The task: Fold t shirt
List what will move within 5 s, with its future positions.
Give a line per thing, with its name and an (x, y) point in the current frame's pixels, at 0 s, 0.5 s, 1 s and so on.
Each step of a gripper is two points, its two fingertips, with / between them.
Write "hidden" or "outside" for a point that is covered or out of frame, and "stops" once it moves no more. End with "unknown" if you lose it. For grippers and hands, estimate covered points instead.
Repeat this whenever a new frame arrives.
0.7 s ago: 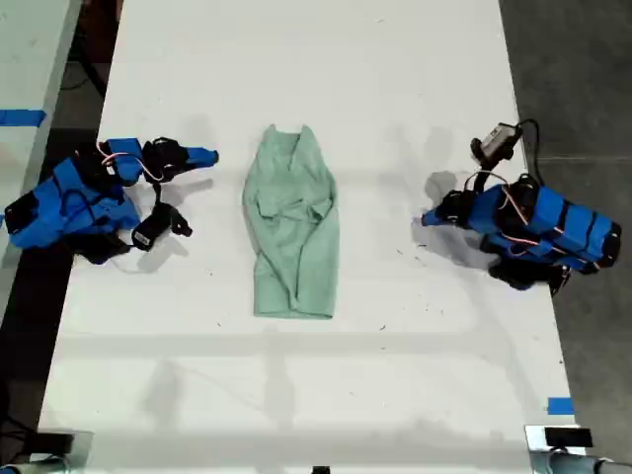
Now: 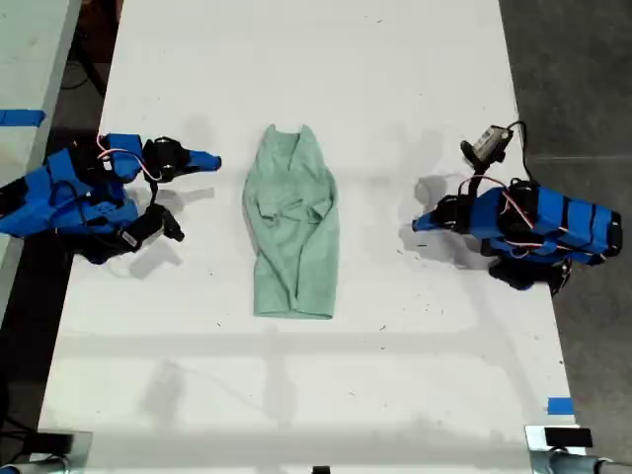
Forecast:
light green t-shirt: (292, 225) (292, 225) (292, 225) (292, 225) (292, 225) (289, 226) (287, 221) (292, 195) stops
robot's left gripper: (220, 160)/(220, 159) (259, 212)/(260, 212) (244, 287)/(262, 291) (271, 321)/(285, 326) (276, 325)/(276, 325) (274, 329)/(275, 330) (267, 269)/(268, 269) (268, 164)/(274, 165) (230, 109)/(248, 106) (220, 192)/(221, 192) (216, 188)/(217, 188)
robot's right gripper: (417, 227)/(417, 227) (381, 249)/(378, 249) (344, 269)/(340, 271) (336, 273)/(332, 275) (340, 288)/(320, 296) (327, 303)/(325, 303) (311, 244)/(310, 244) (320, 160)/(308, 163) (362, 128)/(337, 131) (418, 231)/(417, 231) (425, 242)/(424, 242)

